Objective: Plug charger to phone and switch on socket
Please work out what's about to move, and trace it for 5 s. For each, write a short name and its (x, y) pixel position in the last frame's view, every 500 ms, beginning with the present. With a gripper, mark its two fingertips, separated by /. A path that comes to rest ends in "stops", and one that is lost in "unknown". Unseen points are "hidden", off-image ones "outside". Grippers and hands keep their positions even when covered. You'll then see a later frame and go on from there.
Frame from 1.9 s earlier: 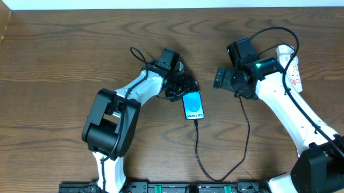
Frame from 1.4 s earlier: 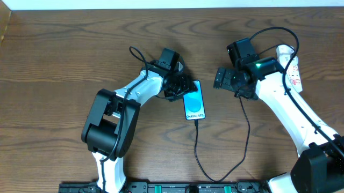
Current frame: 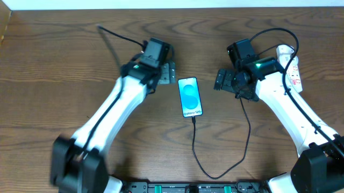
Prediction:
robot's left gripper: (144, 73)/(169, 72) (122, 70)/(152, 68) (117, 73)/(148, 71) stops
robot's right gripper: (219, 85)/(244, 93) (219, 86)/(245, 94) (219, 86)/(245, 94) (222, 78)/(247, 84) (281, 62)/(304, 72) (307, 57)/(326, 68) (304, 54)/(322, 63) (287, 58)/(304, 66) (280, 59)/(297, 66) stops

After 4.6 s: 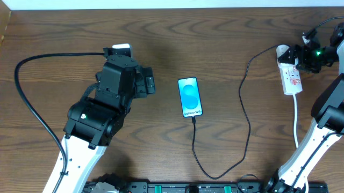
robot's right gripper: (280, 59)/(296, 66) (279, 60)/(296, 66) (279, 62)/(295, 68) (279, 61)/(295, 68) (276, 59)/(293, 65) (280, 59)/(298, 69) (302, 53)/(325, 66) (309, 40)/(337, 51) (324, 26)/outside stops

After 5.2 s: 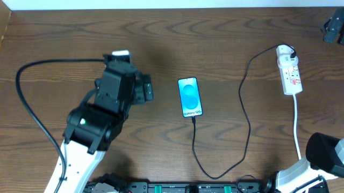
robot's left gripper: (115, 80)/(146, 78) (110, 94)/(140, 91) (108, 91)/(135, 89) (96, 97)/(121, 93) (92, 111)/(116, 103) (91, 114)/(116, 106) (92, 112)/(118, 107) (95, 111)/(121, 108) stops

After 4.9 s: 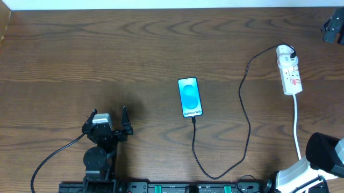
robot's right gripper: (325, 26)/outside (325, 26)/outside (326, 17)/outside (305, 36)/(338, 44) (293, 47)/(326, 51) (272, 71)/(305, 70) (264, 92)/(296, 91) (260, 104)/(291, 103) (261, 106)/(291, 107) (261, 106)/(291, 107) (258, 107)/(288, 107)

